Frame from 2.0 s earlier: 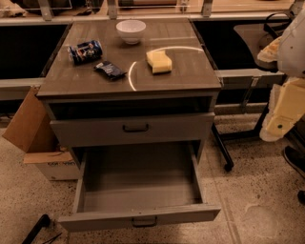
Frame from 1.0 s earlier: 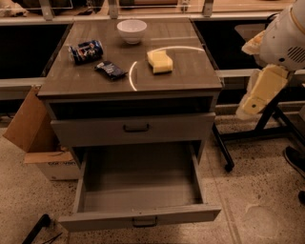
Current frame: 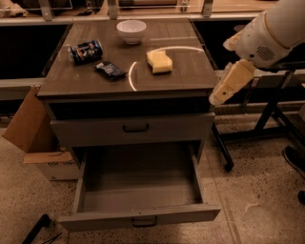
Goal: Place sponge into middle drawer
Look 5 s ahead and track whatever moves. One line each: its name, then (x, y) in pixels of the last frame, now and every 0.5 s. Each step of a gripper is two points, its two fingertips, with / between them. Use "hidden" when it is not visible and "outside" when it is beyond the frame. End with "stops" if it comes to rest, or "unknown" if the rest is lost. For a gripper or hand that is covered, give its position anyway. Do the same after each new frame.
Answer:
robot gripper: (214, 101)/(225, 45) (197, 89)/(211, 41) (181, 81)/(201, 41) (172, 77)/(196, 43) (171, 76)/(194, 43) (165, 74)/(189, 44) (160, 72)/(184, 45) (154, 72)/(178, 46) (148, 73)/(172, 48) (146, 74)/(164, 53) (151, 70)/(161, 53)

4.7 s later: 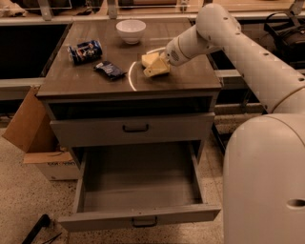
yellow sponge: (155, 63) (157, 61) (156, 60) (156, 61) (154, 68) (152, 90) (153, 112) (155, 132) (155, 141) (152, 153) (148, 168)
robot gripper: (146, 73)/(161, 56) (153, 68)/(161, 51) (155, 68)/(160, 50) (156, 70)/(160, 51) (154, 77)/(158, 58) (154, 100)/(156, 80) (155, 123)/(157, 102) (157, 144)/(159, 122) (156, 154)/(158, 132) (154, 166)/(156, 144) (151, 179)/(152, 158)

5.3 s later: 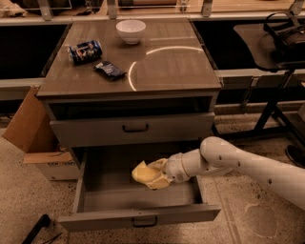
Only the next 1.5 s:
robot gripper: (149, 185)/(150, 165) (146, 190)/(150, 170) (144, 194)/(151, 169) (146, 198)/(156, 163)

